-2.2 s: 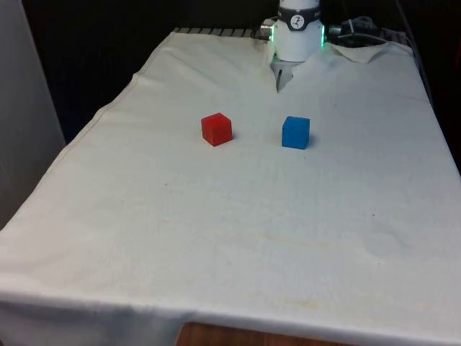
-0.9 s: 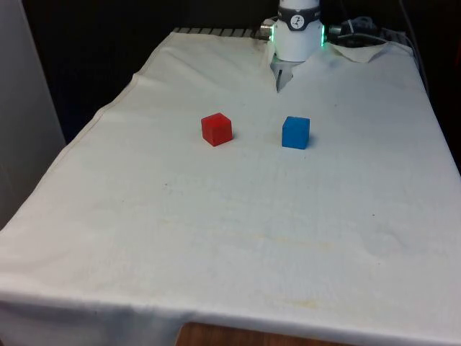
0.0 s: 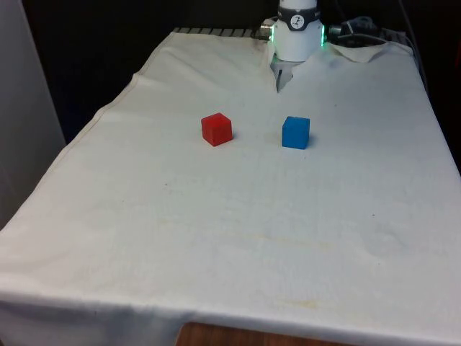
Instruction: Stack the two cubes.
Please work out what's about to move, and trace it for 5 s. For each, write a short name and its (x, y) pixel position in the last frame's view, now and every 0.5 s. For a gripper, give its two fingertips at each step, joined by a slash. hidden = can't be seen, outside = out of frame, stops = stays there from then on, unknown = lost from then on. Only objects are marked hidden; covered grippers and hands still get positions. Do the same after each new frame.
blue cube: (296, 133) (296, 133) (296, 133) (296, 133) (296, 133) (296, 133) (296, 133) (296, 133) (296, 133) (298, 133) (300, 120)
black two-finger gripper: outside (276, 17)/(327, 22) (285, 48)/(334, 52) (284, 74)/(331, 78) (277, 100)/(322, 104) (276, 113)/(321, 117) (281, 123)/(325, 127) (278, 135)/(321, 139) (278, 136)/(321, 140) (284, 139)/(314, 142) (286, 127)/(313, 129)

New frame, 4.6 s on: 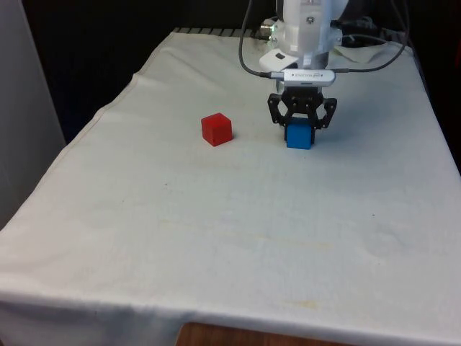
blue cube: (299, 133) (300, 117) (292, 107) (284, 97) (269, 91) (245, 91) (222, 98) (217, 101) (217, 109) stops
black two-finger gripper: (286, 140)/(313, 143) (286, 123)/(313, 126) (278, 114)/(306, 117) (270, 104)/(298, 107) (256, 98)/(284, 101) (232, 98)/(259, 102) (209, 105)/(236, 108) (204, 107)/(231, 111) (205, 114)/(232, 119) (201, 114)/(237, 120) (199, 110)/(240, 115)

